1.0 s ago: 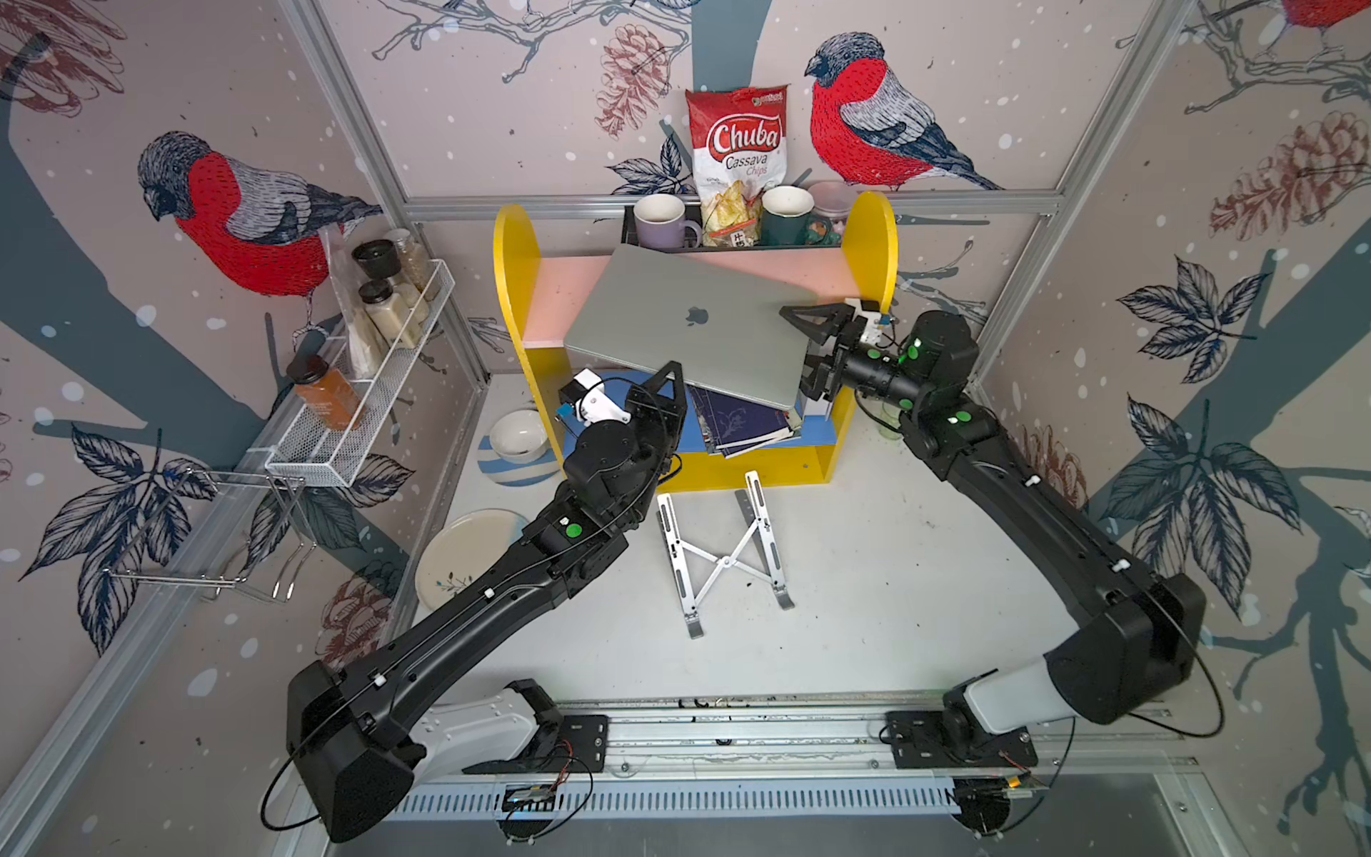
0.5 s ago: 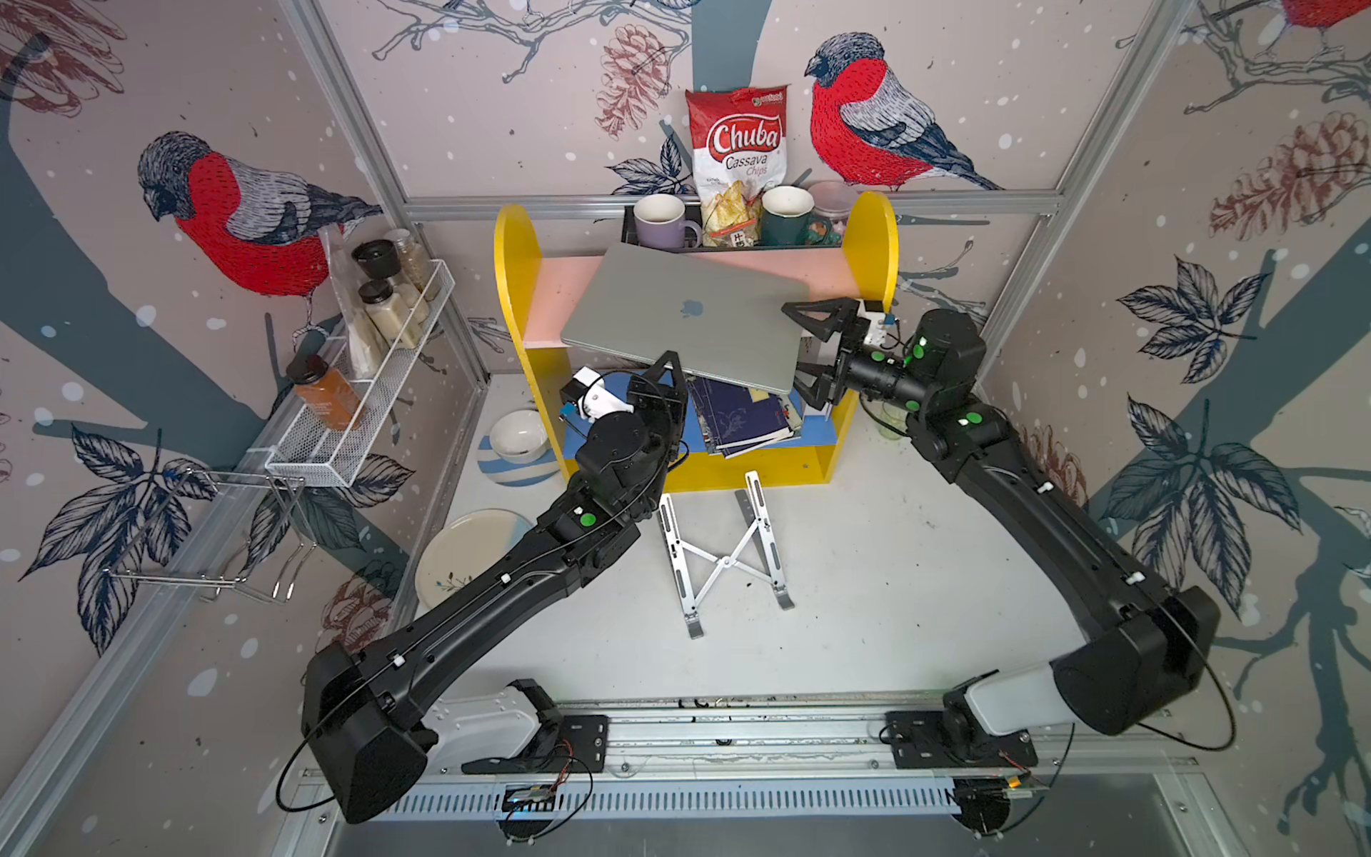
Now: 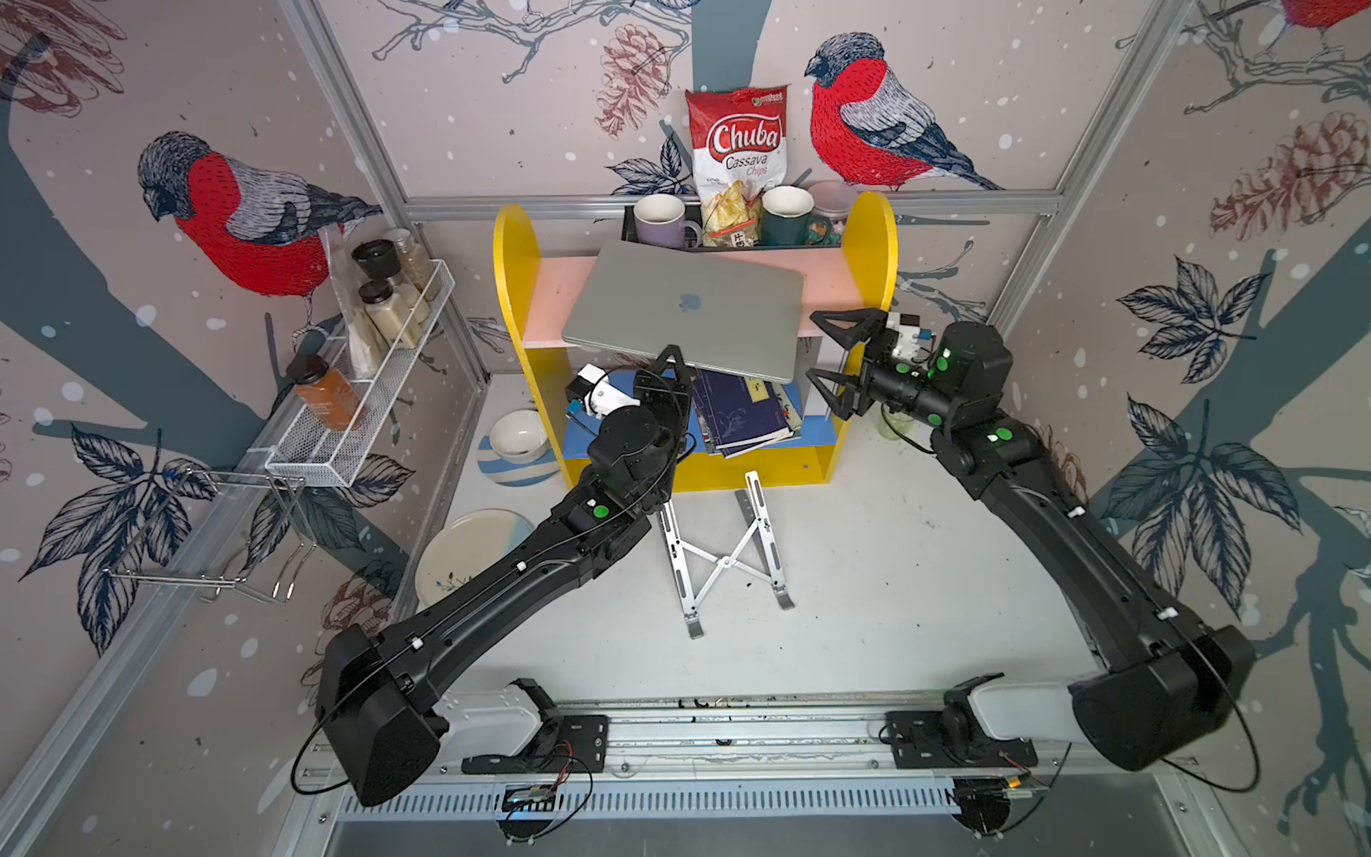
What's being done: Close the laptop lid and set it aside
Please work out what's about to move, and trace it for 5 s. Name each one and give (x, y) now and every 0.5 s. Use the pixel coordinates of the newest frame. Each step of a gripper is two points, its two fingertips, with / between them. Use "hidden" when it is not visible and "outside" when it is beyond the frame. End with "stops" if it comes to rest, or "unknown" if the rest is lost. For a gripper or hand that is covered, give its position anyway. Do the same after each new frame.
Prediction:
robot's left gripper: (673, 351)/(673, 347) (684, 347)/(684, 344) (687, 331)/(687, 328) (671, 331)/(671, 328) (682, 338)/(682, 334) (684, 339)/(682, 327) (693, 346)/(684, 307) (692, 357)/(683, 315) (679, 393)/(674, 354) (655, 449)/(662, 412) (550, 505)/(602, 479)
robot's right gripper: (813, 316)/(808, 370) (830, 331)/(828, 382) (829, 337)/(829, 387) (834, 342)/(834, 392) (844, 347)/(843, 396) (847, 354)/(846, 403) (849, 355)/(847, 404) (850, 355)/(848, 404) (847, 358)/(845, 406) (853, 366)/(861, 410) (879, 408)/(921, 438)

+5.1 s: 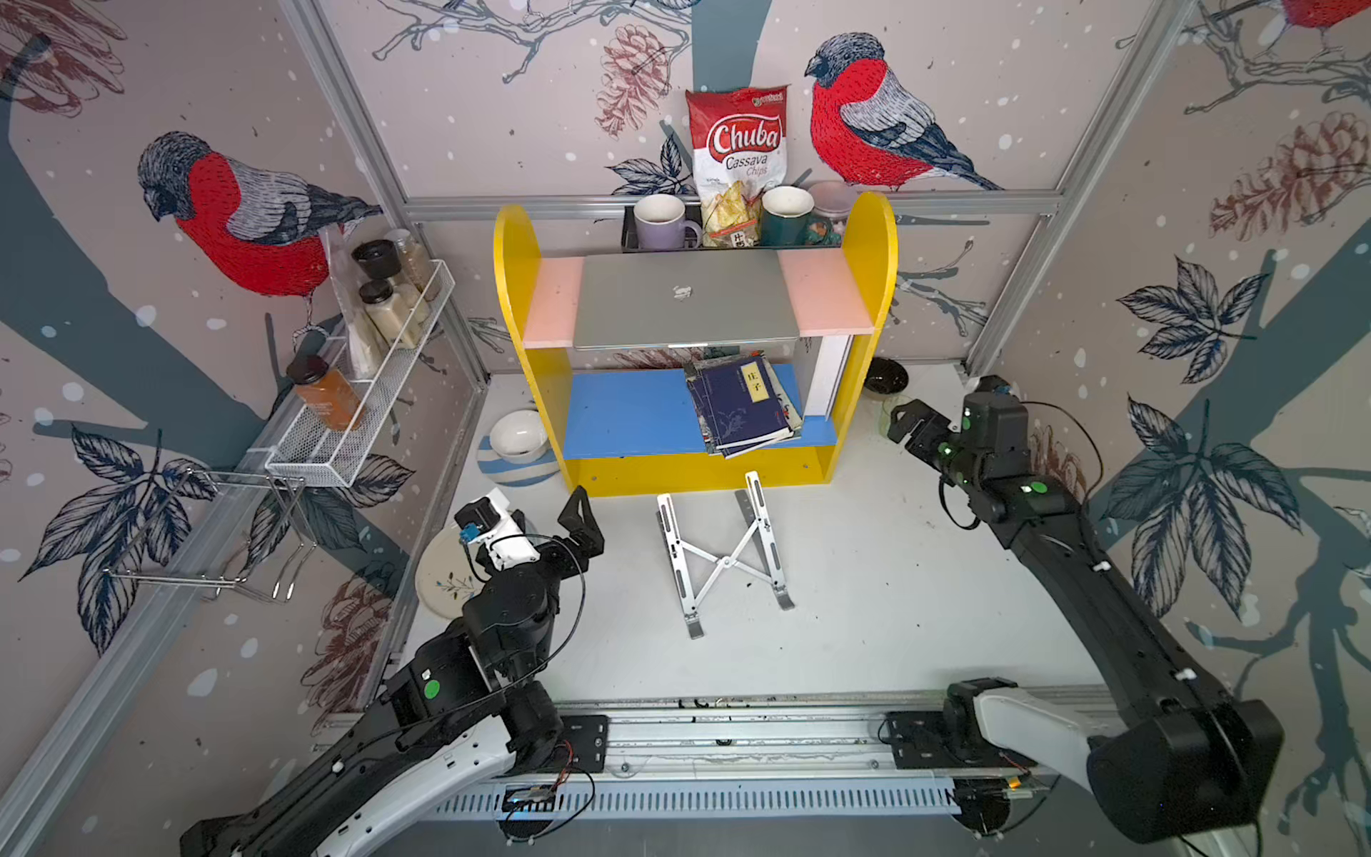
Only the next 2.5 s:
robot's left gripper: (525, 511)/(582, 489) (489, 520)/(549, 501) (509, 517)/(561, 504) (513, 491)/(564, 479) stops
robot's right gripper: (895, 411)/(940, 441) (912, 449)/(965, 473) (911, 485)/(967, 501) (915, 475)/(970, 492) stops

